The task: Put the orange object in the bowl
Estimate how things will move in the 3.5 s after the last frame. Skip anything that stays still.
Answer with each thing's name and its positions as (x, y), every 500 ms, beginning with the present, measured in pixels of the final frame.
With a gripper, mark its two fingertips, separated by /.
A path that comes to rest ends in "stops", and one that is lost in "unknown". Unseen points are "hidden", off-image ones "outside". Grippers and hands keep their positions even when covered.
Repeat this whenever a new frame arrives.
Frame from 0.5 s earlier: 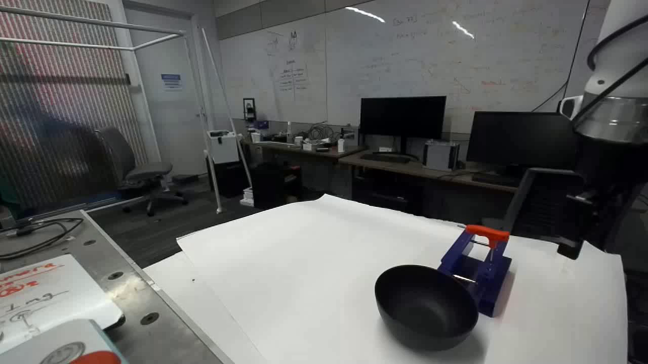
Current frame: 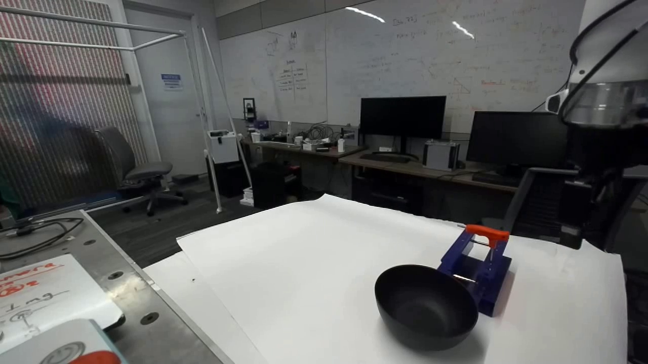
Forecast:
orange T-handle hex key: (486, 245) (486, 245) (486, 245) (488, 240) (489, 236) (492, 218) (500, 201) (477, 229)
gripper: (590, 222)/(569, 245) (540, 206)/(530, 216) (500, 228)/(485, 239) (499, 244)/(487, 254) (496, 251)/(493, 254) (496, 227)/(493, 230) (508, 206)/(505, 208) (491, 244)/(488, 244)

